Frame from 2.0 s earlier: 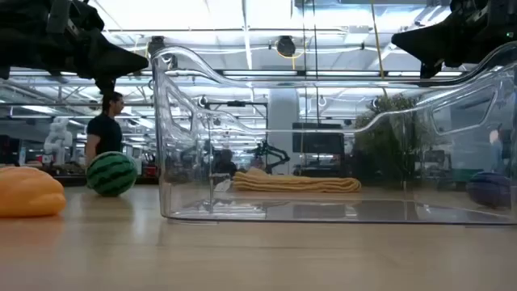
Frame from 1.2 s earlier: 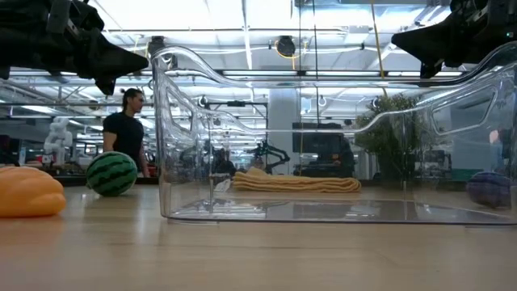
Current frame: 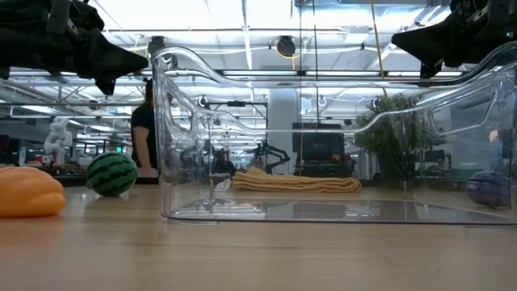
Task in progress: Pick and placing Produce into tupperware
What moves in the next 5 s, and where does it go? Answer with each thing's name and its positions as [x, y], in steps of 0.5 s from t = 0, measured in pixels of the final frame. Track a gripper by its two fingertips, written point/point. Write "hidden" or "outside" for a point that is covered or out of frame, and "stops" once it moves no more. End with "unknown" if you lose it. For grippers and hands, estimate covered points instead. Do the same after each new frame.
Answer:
robot's left gripper: [149, 65]/[148, 64] [149, 66]/[148, 64] [149, 65]/[148, 64] [149, 65]/[148, 63] [149, 59]/[149, 58] [141, 11]/[140, 10] [140, 6]/[139, 5] [139, 8]/[138, 6] [139, 7]/[138, 5] [139, 6]/[138, 5] [144, 5]/[143, 1]
robot's right gripper: [393, 39]/[393, 39] [393, 39]/[393, 39] [393, 39]/[393, 39] [393, 38]/[393, 38] [394, 36]/[394, 36] [395, 25]/[395, 25] stops

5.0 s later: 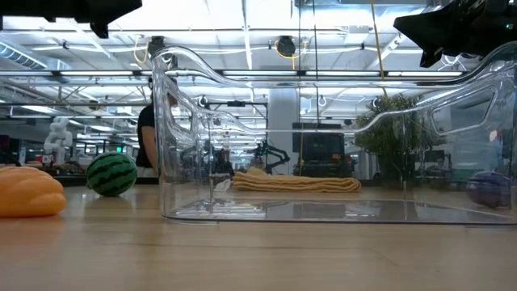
robot's left gripper: [144, 5]/[143, 1] [156, 14]/[154, 1] [158, 42]/[157, 28] [139, 85]/[135, 73] [130, 121]/[125, 115] [131, 131]/[127, 124] [128, 133]/[119, 127] [120, 155]/[112, 153] [130, 155]/[122, 151] [127, 155]/[119, 151] [131, 155]/[125, 153]

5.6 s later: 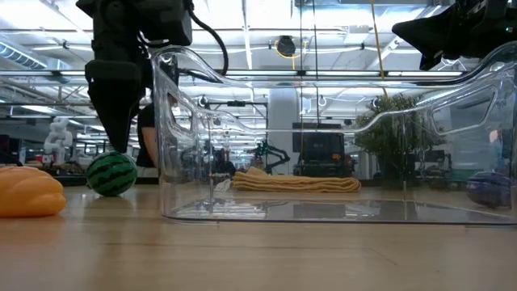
green striped toy watermelon: [111, 174] [115, 174] [121, 175] [124, 175] [140, 149] [168, 100] [181, 38] [165, 6] [150, 2] [145, 8] [141, 14]
robot's left gripper: [122, 156]/[120, 154] [117, 169]/[114, 169] [126, 177]/[121, 180] [129, 177]/[119, 182] [150, 150]/[142, 152] [173, 99]/[169, 92] [199, 29]/[190, 12] [172, 9]/outside [154, 4]/outside [158, 24]/[138, 4] [139, 18]/outside

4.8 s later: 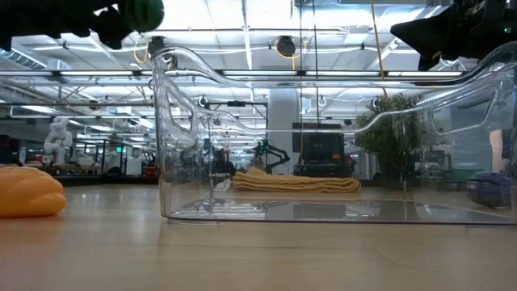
green striped toy watermelon: [141, 11] [139, 18] [138, 24] [136, 30] hidden hidden hidden hidden hidden hidden [288, 6]
robot's left gripper: [149, 15]/outside [135, 23]/[107, 3] [135, 25]/[107, 5] [145, 39]/[127, 18] [167, 12]/outside outside outside outside outside outside [285, 27]/outside

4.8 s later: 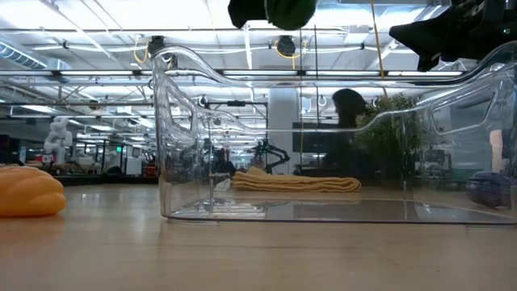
green striped toy watermelon: [291, 5] [286, 3] [294, 28] [292, 64] [287, 102] [281, 120] [274, 135] [270, 148] [268, 160] [264, 167] [261, 166]
clear plastic container: [339, 139] [339, 139] [339, 139] [339, 139] [339, 139] [339, 139] [339, 139] [336, 139] [330, 140] stops
robot's left gripper: [291, 17]/outside [286, 22]/outside [293, 32]/outside [293, 87]/[299, 52] [289, 107]/[294, 78] [282, 127]/[291, 110] [273, 143]/[279, 130] [272, 153]/[277, 143] [272, 159]/[275, 152] [271, 162]/[270, 157] [274, 152]/[274, 143]

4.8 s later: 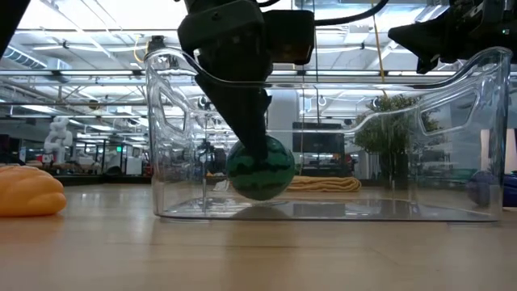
green striped toy watermelon: [260, 168] [263, 162] [263, 159] [261, 168] [258, 169] [257, 170] [254, 170] [249, 170] [226, 170] [232, 170] [236, 170]
robot's left gripper: [266, 163]/[263, 158] [273, 152]/[272, 144] [269, 156]/[266, 150] [267, 167]/[261, 162] [264, 168]/[258, 163] [264, 168]/[257, 164] [262, 170]/[254, 161] [262, 170]/[253, 160] [261, 164]/[251, 152] [281, 104]/[274, 91] [279, 99]/[276, 93]

